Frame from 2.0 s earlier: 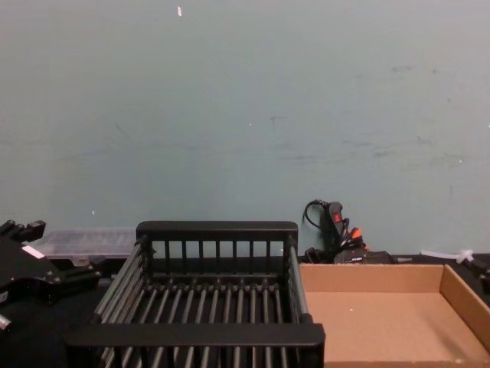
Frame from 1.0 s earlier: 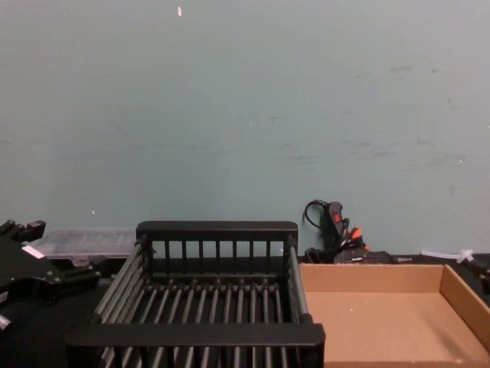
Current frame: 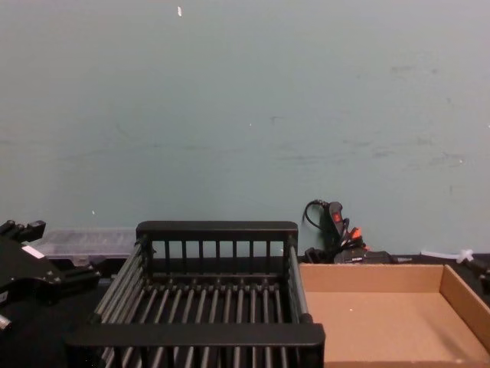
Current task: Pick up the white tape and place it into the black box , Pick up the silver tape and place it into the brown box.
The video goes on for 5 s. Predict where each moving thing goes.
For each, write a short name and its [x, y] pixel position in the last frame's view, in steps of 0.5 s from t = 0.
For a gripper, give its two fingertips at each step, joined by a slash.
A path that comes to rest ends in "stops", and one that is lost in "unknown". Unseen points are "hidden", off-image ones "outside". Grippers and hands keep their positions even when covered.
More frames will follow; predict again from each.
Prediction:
robot's right gripper: [475, 257]/outside [475, 257]/outside [475, 255]/outside [475, 256]/outside [475, 281]/outside outside outside outside outside outside outside

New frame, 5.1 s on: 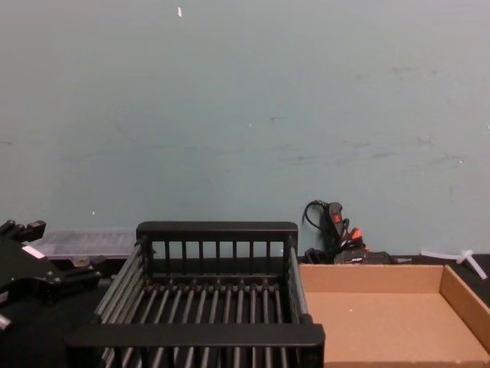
silver tape roll: hidden hidden hidden hidden hidden [470, 320] [452, 308] [428, 294] [405, 280] [396, 286] [391, 297]
robot's right gripper: outside outside outside outside outside outside [463, 242]/[471, 240] [428, 222]/[437, 219] [413, 242]/[421, 240] [404, 270]/[412, 268] [397, 276]/[405, 274]

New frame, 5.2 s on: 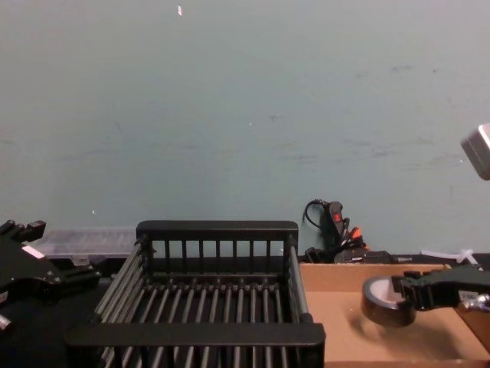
silver tape roll: [389, 301] [402, 318] stops
robot's right gripper: [398, 276]/[406, 274] [389, 277]/[412, 270] [378, 280]/[424, 268] [377, 280]/[426, 267] [375, 277]/[424, 264] [387, 258]/[436, 244] [408, 289]/[458, 268] [410, 366]/[462, 334] outside outside outside

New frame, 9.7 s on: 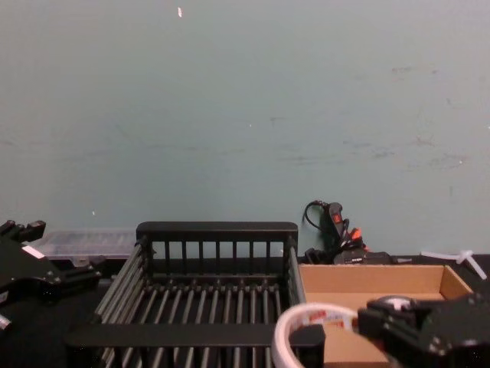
white tape roll: [337, 356] [314, 291] [278, 255] [252, 239] [233, 254] [226, 273] [230, 292] [234, 320] stops
robot's right gripper: [362, 310]/[368, 306] [341, 250]/[347, 247] [307, 222]/[313, 220] [281, 208]/[287, 206] [255, 226]/[261, 224] [252, 245]/[257, 243] [247, 246]/[259, 242] [234, 250]/[269, 237] [227, 251]/[278, 232] [261, 207]/[314, 194] [357, 186]/[412, 177]

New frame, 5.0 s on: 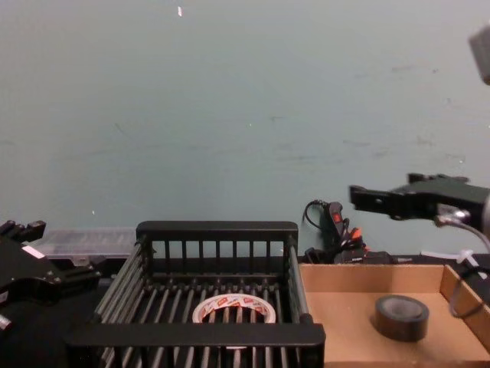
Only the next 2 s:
robot's right gripper: [357, 186]/[412, 177] [413, 229]/[470, 217] [426, 256]/[483, 244] stops

